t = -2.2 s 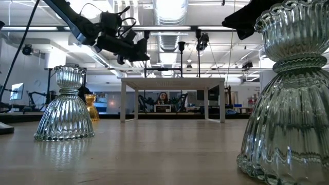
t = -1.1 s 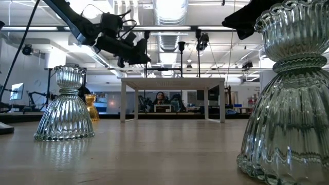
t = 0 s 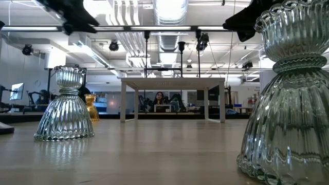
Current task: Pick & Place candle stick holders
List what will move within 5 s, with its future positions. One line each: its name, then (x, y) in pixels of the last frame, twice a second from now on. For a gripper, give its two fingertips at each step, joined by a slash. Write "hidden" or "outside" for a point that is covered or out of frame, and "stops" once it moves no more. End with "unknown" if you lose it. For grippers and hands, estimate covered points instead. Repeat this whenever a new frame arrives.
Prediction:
robot's left gripper: (94, 30)/(95, 24) (46, 28)/(45, 16) (47, 40)/(43, 27) (50, 44)/(44, 32) (78, 18)/(75, 8) (100, 16)/(94, 8) (62, 21)/(56, 11) (84, 21)/(76, 9) outside outside outside
robot's right gripper: (225, 24)/(223, 27) (223, 24)/(222, 27) (222, 27)/(221, 30) (235, 27)/(234, 30) (233, 26)/(233, 28) (233, 33)/(233, 35) (231, 39)/(231, 40) (228, 47)/(228, 49) (230, 43)/(230, 45) (229, 44)/(229, 46) (231, 42)/(231, 45)

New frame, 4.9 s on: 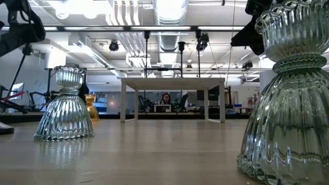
black metal candlestick holder: (4, 127) (4, 127) (4, 127) (4, 127) (4, 127) (17, 95) (73, 48) (132, 35) (159, 44) (163, 54) (163, 57)
robot's left gripper: outside outside outside outside (2, 76)/outside (22, 56)/(22, 56) (78, 27)/(78, 27) (135, 26)/(135, 26) (161, 36)/(161, 36) (163, 50)/(163, 50) (164, 54)/(164, 54)

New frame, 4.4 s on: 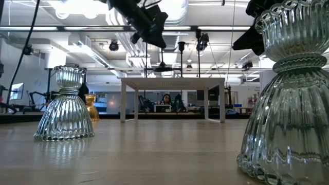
black metal candlestick holder: (162, 53) (163, 56) (163, 59) (160, 59) (162, 60) stops
robot's left gripper: (164, 47)/(164, 47) (164, 53)/(164, 53) (164, 57)/(164, 57) (161, 59)/(161, 59) (163, 62)/(163, 62) (164, 63)/(164, 63) (163, 64)/(164, 64) (160, 65)/(164, 64) (153, 58)/(157, 57) (139, 28)/(142, 24) (111, 10)/(113, 6)

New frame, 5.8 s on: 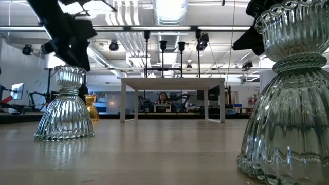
amber glass candle holder: (90, 108) (90, 108) (90, 108) (90, 108) (92, 108) (93, 108) (94, 108) (94, 107) (98, 94) (102, 59) (128, 44)
robot's left gripper: (84, 71)/(89, 71) (77, 85)/(85, 85) (76, 101)/(84, 100) (81, 100)/(92, 99) (82, 100)/(94, 100) (86, 108)/(98, 108) (92, 104)/(102, 105) (96, 102)/(101, 103) (100, 88)/(104, 88) (104, 51)/(107, 50) (131, 40)/(133, 37)

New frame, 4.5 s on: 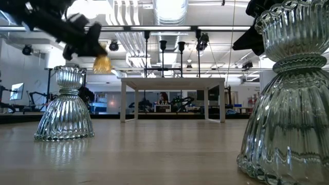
amber glass candle holder: (102, 59) (128, 44) (139, 59) (141, 68) stops
robot's left gripper: (104, 51)/(107, 50) (131, 40)/(133, 37) (142, 56)/(145, 54) (144, 66)/(146, 66) (143, 68)/(146, 67) (142, 69)/(146, 68) (139, 66)/(146, 64) (123, 48)/(128, 44) (104, 10)/outside (72, 27)/(50, 6) (62, 79)/(41, 67)

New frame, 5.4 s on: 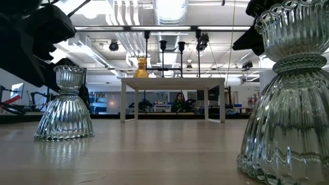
clear ribbed glass candle holder: (66, 105) (66, 105) (66, 105) (64, 104) (69, 96) (110, 70) (151, 45) (163, 43) (160, 49) (158, 57) (159, 65)
robot's left gripper: (66, 94)/(43, 86) (79, 96)/(52, 89) (86, 102)/(57, 96) (84, 100)/(67, 96) (90, 95)/(78, 92) (126, 63)/(121, 58) (164, 35)/(166, 30) (169, 39)/(172, 36) (165, 46)/(168, 43) (164, 57)/(168, 56) (162, 66)/(166, 65)

